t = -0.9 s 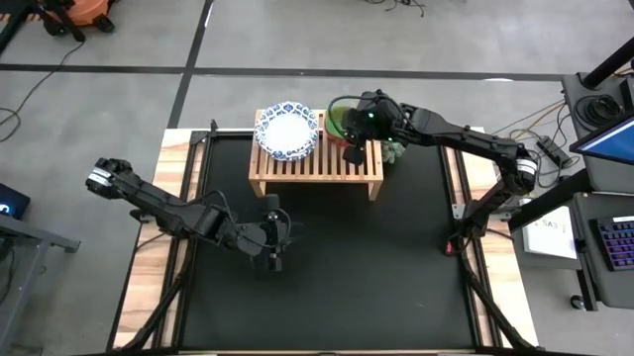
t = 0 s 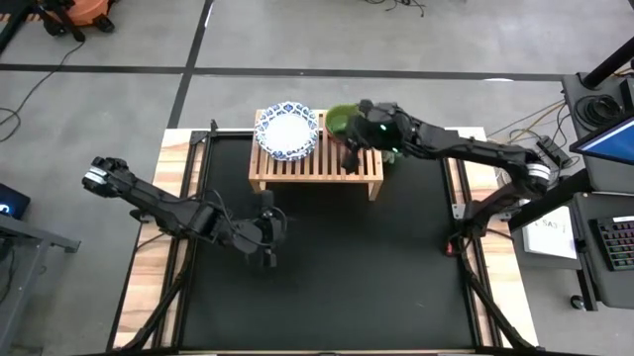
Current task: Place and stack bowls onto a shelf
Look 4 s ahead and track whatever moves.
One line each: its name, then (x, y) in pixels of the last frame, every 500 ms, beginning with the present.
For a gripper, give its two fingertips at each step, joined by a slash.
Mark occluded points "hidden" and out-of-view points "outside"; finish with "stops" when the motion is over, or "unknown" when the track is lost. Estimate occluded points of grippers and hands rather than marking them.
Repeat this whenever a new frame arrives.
left gripper: (300, 236)/(300, 223) (276, 221)/(276, 215) (258, 209)/(258, 205) (249, 204)/(249, 202) (247, 197)/(246, 195) (246, 192)/(245, 190) stops
right gripper: (336, 129)/(333, 141) (377, 202)/(377, 206) (404, 205)/(404, 207) (412, 210)/(412, 212) (405, 212)/(405, 214) stops

